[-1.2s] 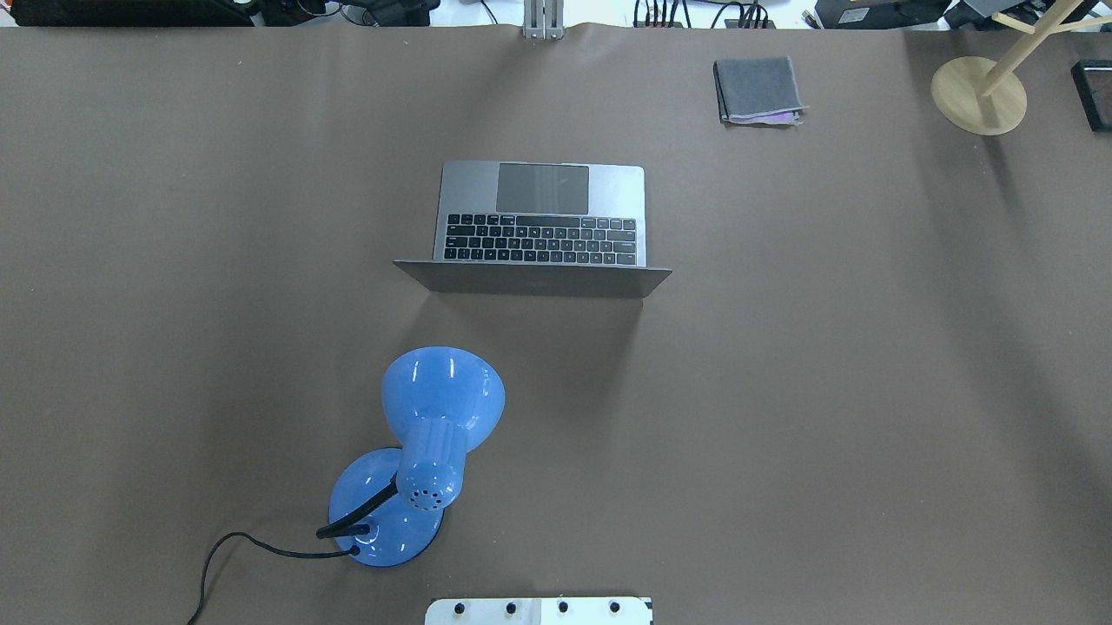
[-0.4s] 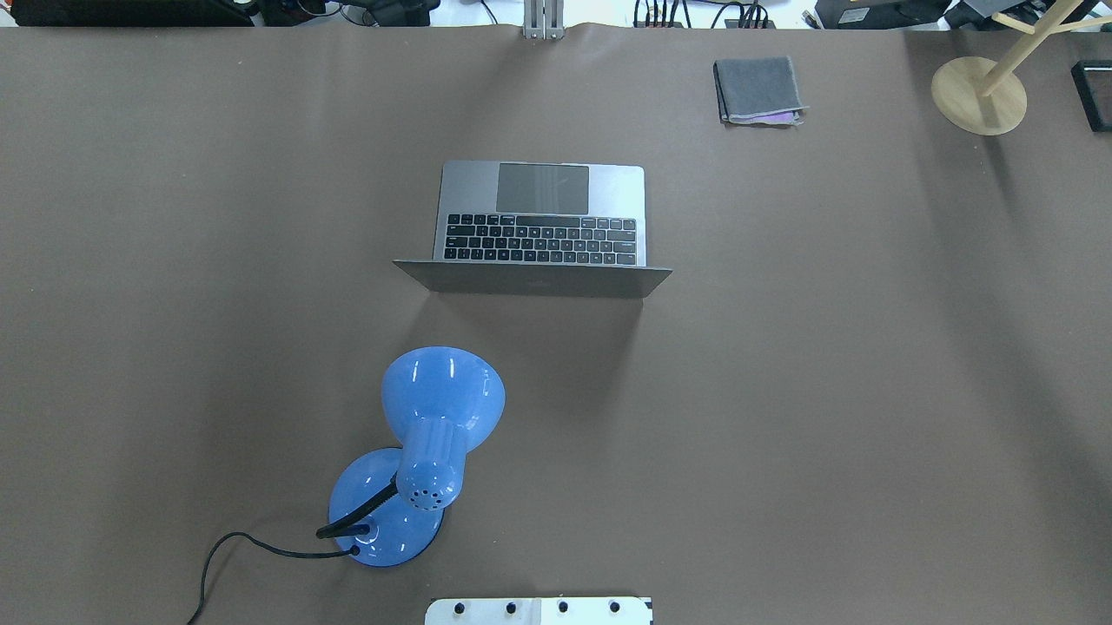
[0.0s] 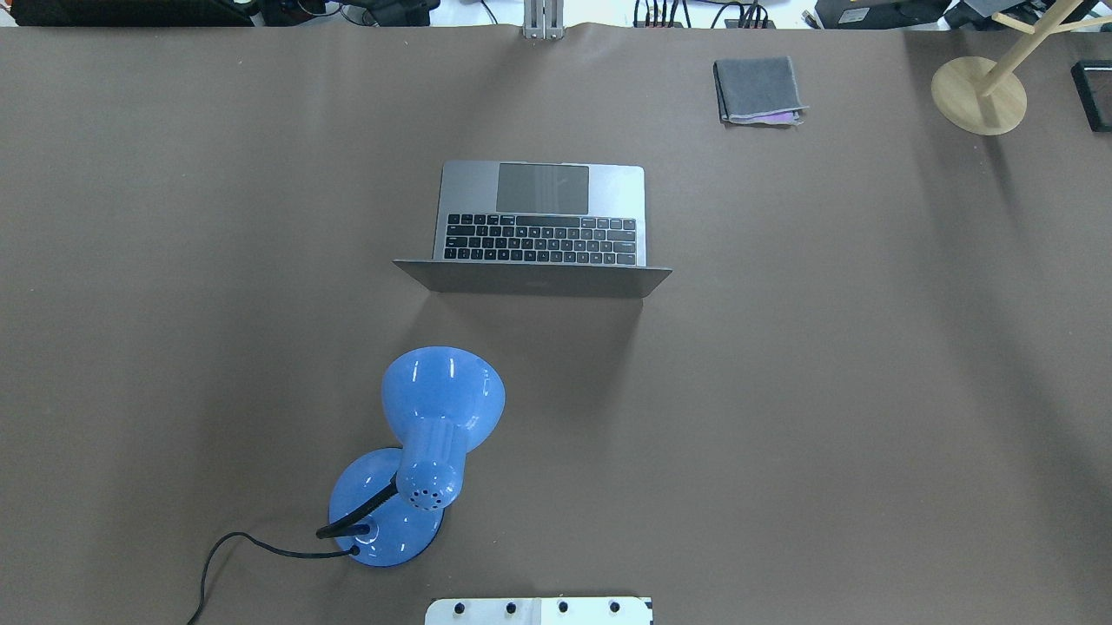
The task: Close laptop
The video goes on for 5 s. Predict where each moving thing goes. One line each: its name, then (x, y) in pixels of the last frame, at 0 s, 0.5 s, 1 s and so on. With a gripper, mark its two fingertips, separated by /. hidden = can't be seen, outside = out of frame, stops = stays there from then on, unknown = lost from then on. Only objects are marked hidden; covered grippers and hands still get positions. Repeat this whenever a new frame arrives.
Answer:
robot's left gripper: outside outside outside outside/(67, 205) (169, 267)/(235, 257) (309, 323)/(332, 320) (383, 348)/(383, 348) (404, 318)/(404, 318) (410, 284)/(410, 284) (415, 238)/(415, 238) (424, 178)/(424, 178)
robot's right gripper: outside outside outside (1061, 258)/outside (884, 287)/(947, 296) (765, 336)/(778, 339) (699, 351)/(699, 351) (665, 322)/(665, 322) (649, 292)/(649, 292) (638, 254)/(638, 254) (625, 179)/(625, 179)

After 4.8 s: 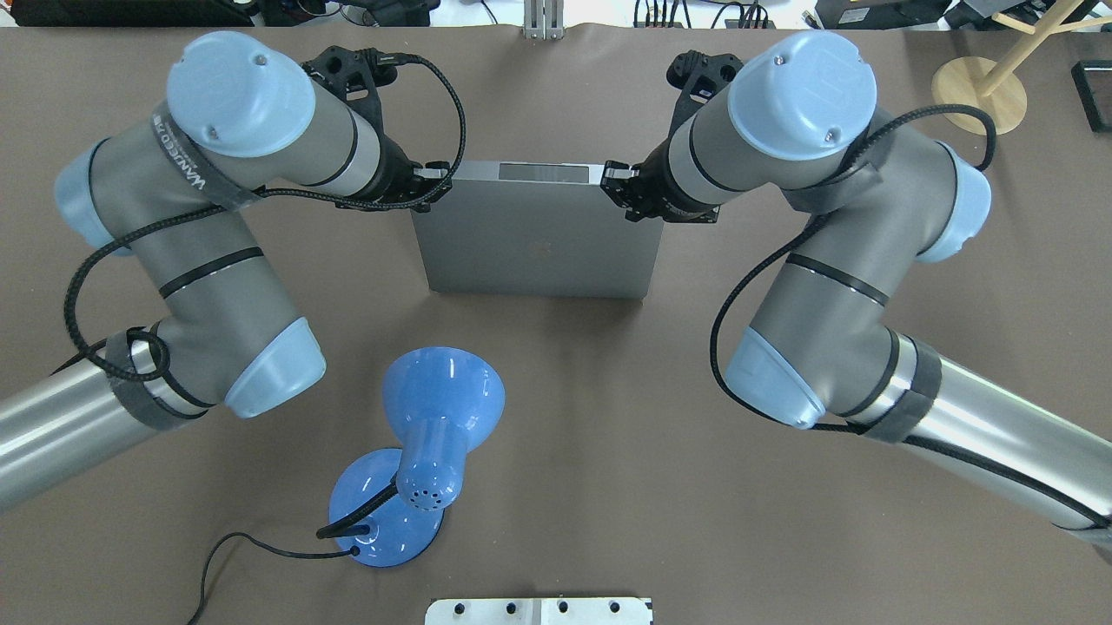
robot's left gripper: (423, 204)/(423, 204) (433, 165)/(433, 165) (446, 167)/(446, 167) (452, 165)/(452, 165) (334, 142)/(334, 142) (80, 158)/(80, 158) outside outside outside stops
robot's right gripper: (631, 211)/(631, 211) (613, 161)/(613, 161) (607, 162)/(607, 162) (611, 159)/(611, 159) (734, 128)/(734, 128) (984, 153)/(984, 153) outside outside outside outside outside

